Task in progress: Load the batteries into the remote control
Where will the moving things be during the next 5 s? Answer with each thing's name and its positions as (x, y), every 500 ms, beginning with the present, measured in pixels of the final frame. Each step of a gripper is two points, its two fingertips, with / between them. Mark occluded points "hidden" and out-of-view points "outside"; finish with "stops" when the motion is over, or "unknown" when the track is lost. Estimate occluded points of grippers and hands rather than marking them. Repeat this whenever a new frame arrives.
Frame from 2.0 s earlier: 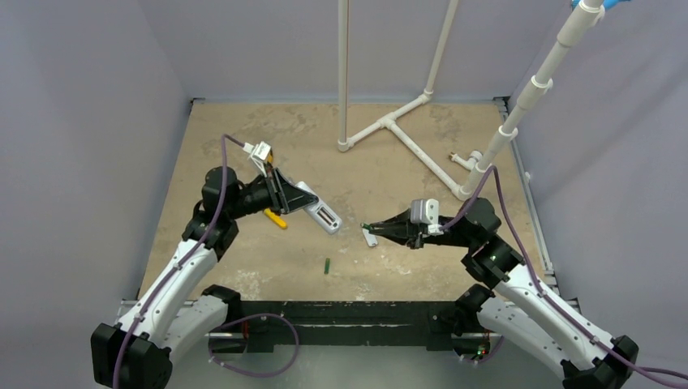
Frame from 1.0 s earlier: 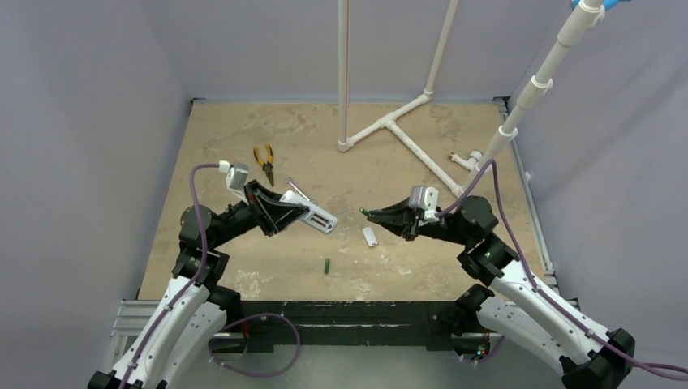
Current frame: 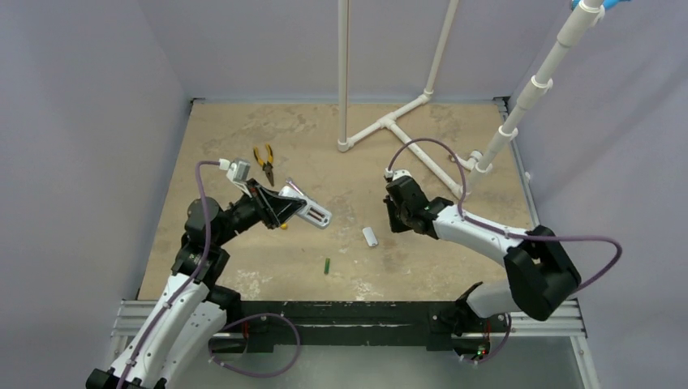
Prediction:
white remote control: (306, 207) (306, 208) (306, 208) (306, 208) (306, 208) (306, 208) (308, 208) (313, 204) (328, 204) (336, 209) (338, 212)
green battery: hidden hidden (392, 231) (392, 231) (392, 231) (392, 231) (392, 231) hidden (372, 196) (351, 210) (341, 213)
robot's left gripper: (301, 197)/(304, 199) (302, 199)/(305, 200) (302, 199)/(305, 200) (302, 199)/(305, 200) (302, 200)/(305, 201) (302, 199)/(305, 200) (302, 199)/(305, 200) (307, 194)/(310, 194) (324, 192)/(326, 191) (332, 200)/(334, 199) (334, 202)/(336, 200)
robot's right gripper: (392, 223)/(395, 222) (391, 233)/(401, 231) (389, 228)/(396, 227) (387, 225)/(393, 223) (386, 224)/(392, 222) (386, 225)/(393, 223) (389, 226)/(392, 225) (390, 222)/(393, 221) (371, 186)/(373, 184) (346, 212)/(347, 209) (340, 213)/(341, 210)

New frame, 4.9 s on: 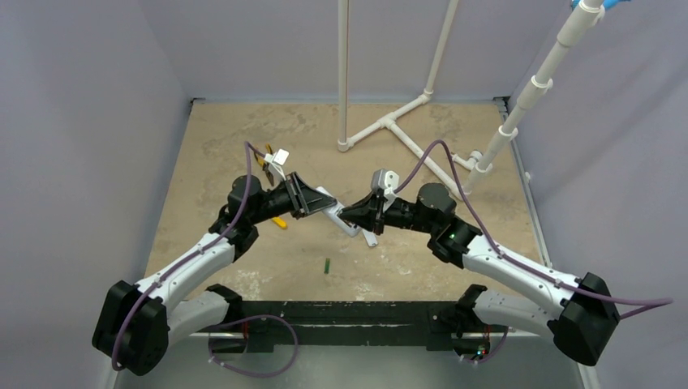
robot's right gripper: (340, 213)/(341, 210) (341, 211)/(342, 208) (339, 211)/(340, 208) (341, 211)/(342, 208) (344, 213)/(346, 210) (344, 213)/(345, 210) (345, 212)/(346, 209) (347, 210)/(348, 207) (348, 210)/(349, 207) (349, 211)/(351, 206) (352, 213)/(357, 202)

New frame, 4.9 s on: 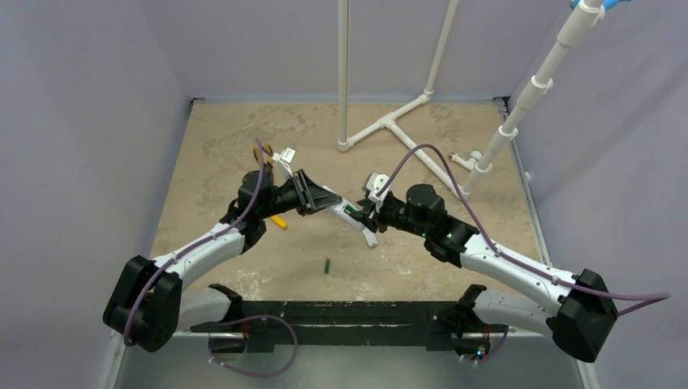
white remote control: (344, 208) (346, 209) (346, 211) (341, 221) (334, 241) (334, 255) (338, 258) stops
green battery: (350, 212) (351, 213) (351, 214) (347, 228) (340, 251) (341, 267) (345, 268) stops
robot's left gripper: (339, 199)/(341, 197) (340, 199)/(342, 197) (342, 201)/(344, 199) (339, 213)/(341, 211) (331, 235)/(334, 235) (336, 246)/(339, 246) (341, 247)/(343, 247) stops
robot's right gripper: (352, 212)/(357, 203) (353, 213)/(361, 199) (352, 215)/(367, 191) (353, 219)/(370, 190) (355, 251)/(356, 218) (353, 262)/(348, 240) (352, 263)/(348, 247) (349, 265)/(345, 251) (347, 265)/(344, 255) stops

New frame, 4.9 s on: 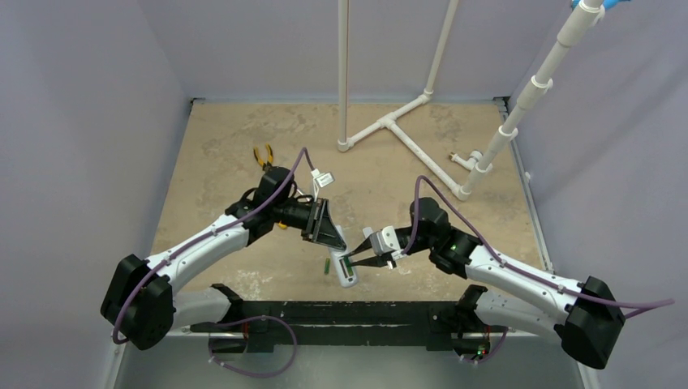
white remote control: (341, 256) (341, 256) (343, 255) (345, 250) (346, 248) (344, 244) (341, 240) stops
green battery: (348, 265) (348, 266) (350, 266) (352, 259) (353, 258) (350, 255) (349, 250) stops
robot's left gripper: (344, 245)/(346, 245) (345, 245)/(346, 246) (346, 244)/(348, 244) (349, 238)/(351, 238) (350, 237)/(351, 237) (345, 235)/(348, 235) (343, 229)/(346, 229) stops
robot's right gripper: (346, 265)/(344, 258) (346, 263)/(344, 259) (346, 262)/(345, 259) (351, 268)/(350, 265) (356, 265)/(355, 259) (359, 235)/(364, 220) (351, 245)/(362, 221) (347, 244)/(354, 226) (347, 245)/(353, 229) (347, 242)/(351, 231) (347, 239)/(349, 234)

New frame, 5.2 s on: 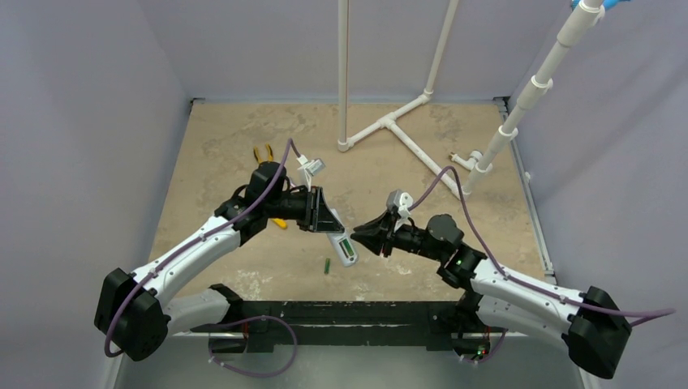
white remote control: (341, 237) (316, 205) (290, 183) stops
green battery: (347, 247) (324, 212) (300, 188) (300, 192) (298, 191) stops
robot's left gripper: (341, 227)/(344, 228) (311, 190)/(314, 191) (284, 173)/(287, 172) (284, 176)/(287, 176) (282, 175)/(285, 175) stops
robot's right gripper: (350, 235)/(353, 229) (365, 225)/(376, 218) (337, 252)/(347, 247) (323, 264)/(334, 259) (322, 264)/(328, 261) (328, 267)/(331, 263) (337, 274)/(337, 271) (353, 271)/(351, 268) (355, 276)/(353, 272) (358, 280)/(354, 273) (359, 276)/(358, 274)

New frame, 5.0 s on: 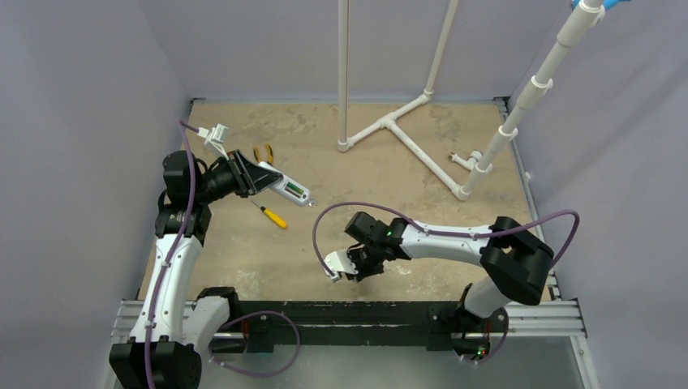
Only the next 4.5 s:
white remote control: (285, 184) (300, 198) (323, 220) (333, 221) (343, 211) (356, 227) stops
green battery: (295, 188) (310, 204) (334, 229) (345, 231) (350, 215) hidden hidden hidden hidden hidden
robot's left gripper: (278, 174)/(281, 174) (294, 188)/(296, 189) (324, 214)/(324, 219) (330, 211)/(330, 216) (338, 200)/(340, 200) (353, 214)/(354, 213) stops
robot's right gripper: (359, 276)/(359, 274) (357, 238)/(357, 236) (376, 209)/(378, 207) (380, 206)/(382, 204) (365, 215)/(366, 212) (353, 221)/(354, 218) (360, 231)/(361, 228) stops

